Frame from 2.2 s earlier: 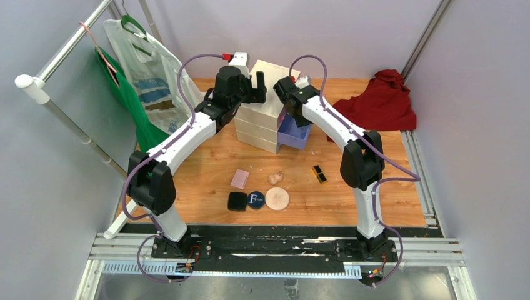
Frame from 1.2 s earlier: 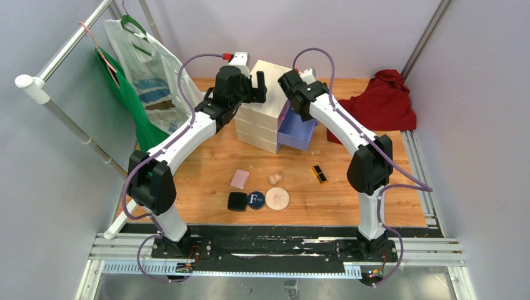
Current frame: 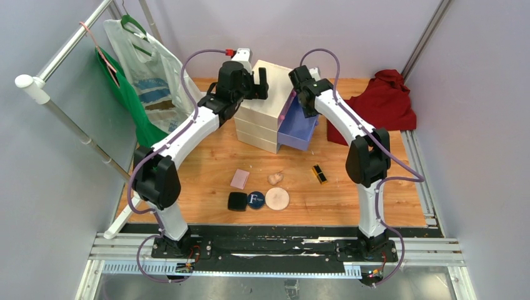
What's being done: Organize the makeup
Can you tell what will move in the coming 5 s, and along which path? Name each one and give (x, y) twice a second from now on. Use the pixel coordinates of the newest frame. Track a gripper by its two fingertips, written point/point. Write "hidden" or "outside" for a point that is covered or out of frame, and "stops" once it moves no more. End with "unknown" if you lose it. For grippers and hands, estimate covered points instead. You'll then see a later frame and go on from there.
robot's left gripper: (244, 85)/(267, 86) (246, 83)/(269, 84) (246, 83)/(269, 84) (243, 82)/(266, 83) (222, 89)/(248, 90) (233, 144)/(257, 149) (246, 162)/(269, 170) (250, 166)/(271, 175) (251, 168)/(272, 178) (253, 170)/(274, 179) (255, 173)/(276, 183)
robot's right gripper: (317, 114)/(333, 109) (319, 115)/(334, 111) (320, 113)/(336, 109) (326, 101)/(344, 98) (320, 153)/(336, 150) (309, 172)/(324, 168) (311, 171)/(326, 168) (314, 172)/(326, 170) (320, 173)/(324, 172) (329, 161)/(334, 161) (322, 123)/(328, 123)

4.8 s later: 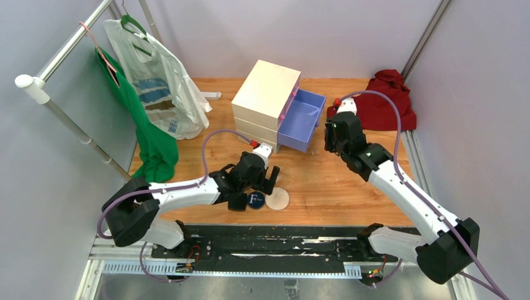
peach makeup sponge: (276, 177) (276, 177) hidden hidden hidden (274, 173) (269, 163) (272, 150) (284, 141) hidden hidden
robot's left gripper: (255, 171)/(275, 182) (259, 173)/(279, 183) (263, 172)/(282, 183) (265, 173)/(282, 184) (269, 176)/(279, 182) (272, 176)/(276, 178) (265, 163)/(268, 165) (266, 152)/(269, 154) (278, 142)/(281, 144) (300, 129)/(303, 131) (293, 124)/(295, 125)
robot's right gripper: (327, 137)/(333, 137) (308, 102)/(313, 102) (302, 98)/(307, 98) (299, 104)/(303, 103) (299, 108)/(304, 108) (299, 108)/(304, 108) (301, 109)/(305, 109) (299, 112)/(308, 111) (302, 106)/(315, 105) (319, 105)/(333, 104) (327, 130)/(341, 129)

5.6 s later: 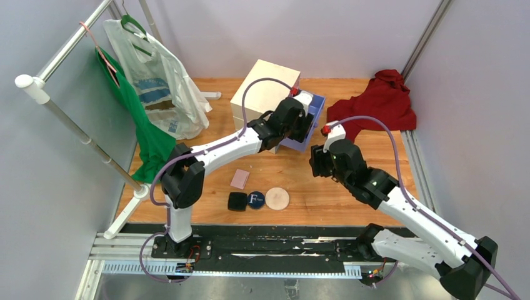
round beige powder puff: (277, 198) (277, 198) (277, 198) (277, 198) (277, 198) (284, 190) (294, 176) (300, 166) (303, 154) (304, 132) (302, 112)
pink rectangular palette: (240, 178) (240, 178) hidden hidden hidden hidden hidden hidden hidden hidden (244, 153)
robot's left gripper: (292, 123)/(305, 130) (289, 106)/(305, 115) (252, 153)/(269, 160) (243, 166)/(260, 172) (234, 169)/(254, 175) (227, 173)/(248, 179) (230, 176)/(250, 182) (229, 177)/(248, 182) (237, 176)/(248, 179) (235, 169)/(247, 172) (233, 154)/(246, 157)
robot's right gripper: (311, 160)/(324, 156) (302, 182)/(313, 177) (286, 190)/(295, 185) (280, 194)/(289, 189) (280, 196)/(285, 193) (289, 188)/(289, 188) (301, 173)/(302, 173) (308, 160)/(308, 160) (311, 154)/(311, 154) (315, 128)/(316, 128) (308, 107)/(309, 107)

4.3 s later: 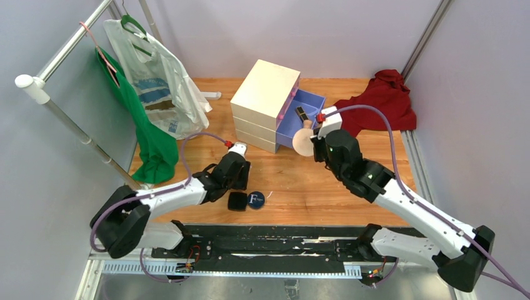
round beige powder puff: (305, 142) (302, 113) (301, 110) (297, 114) hidden hidden (296, 114) (296, 114) (296, 114) (293, 117) hidden
pink rectangular palette: hidden (241, 157) (249, 144) (280, 126) hidden hidden hidden hidden hidden (309, 116) (309, 116)
robot's left gripper: (235, 176)/(247, 178) (233, 158)/(245, 160) (241, 143)/(254, 147) (271, 125)/(284, 130) (295, 122)/(307, 129) (304, 112)/(316, 118) (301, 104)/(312, 109) (304, 106)/(314, 111) (302, 104)/(318, 111) (308, 97)/(324, 106) (305, 91)/(322, 101)
robot's right gripper: (314, 138)/(315, 138) (311, 110)/(311, 110) (308, 107)/(309, 107) (302, 108)/(311, 106) (327, 86)/(341, 85) (343, 107)/(359, 107) (345, 126)/(359, 126) (346, 134)/(360, 134) (344, 138)/(358, 137) (339, 148)/(352, 146) (318, 161)/(329, 157)

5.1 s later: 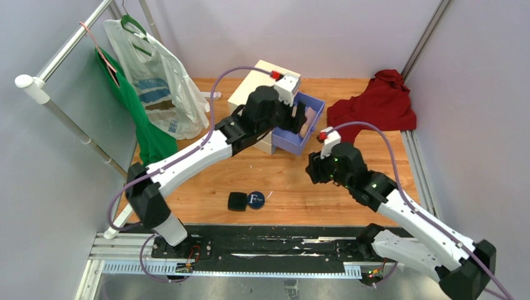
robot's left gripper: (289, 108)/(307, 117) (233, 146)/(257, 152) (211, 159)/(237, 162) (204, 165)/(230, 166) (207, 172)/(233, 175) (215, 183)/(239, 188) (223, 195)/(246, 199) (226, 197)/(250, 201) (230, 197)/(249, 199) (238, 183)/(256, 186) (243, 160)/(262, 164)
robot's right gripper: (306, 169)/(317, 163) (275, 195)/(287, 183) (257, 205)/(268, 190) (248, 208)/(259, 192) (252, 205)/(261, 192) (265, 182)/(277, 169) (280, 166)/(295, 155) (286, 163)/(301, 153) (295, 156)/(311, 147) (302, 128)/(319, 122) (295, 110)/(310, 105)

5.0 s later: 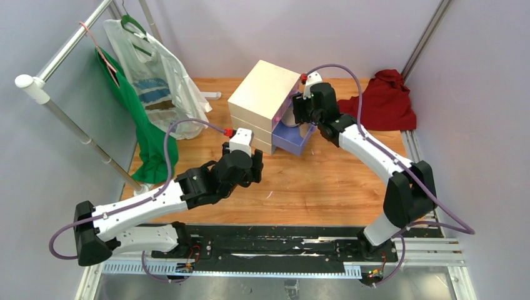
robot's left gripper: (243, 159)/(262, 163) (252, 143)/(272, 149) (262, 139)/(281, 146) (278, 131)/(297, 139) (292, 122)/(309, 130) (291, 119)/(307, 127) (290, 121)/(305, 129) (290, 121)/(305, 129) (290, 119)/(307, 128) (290, 118)/(308, 128) (299, 117)/(316, 127)
robot's right gripper: (295, 110)/(311, 106) (296, 111)/(310, 107) (295, 110)/(313, 105) (311, 91)/(333, 87) (333, 117)/(356, 114) (333, 127)/(357, 124) stops

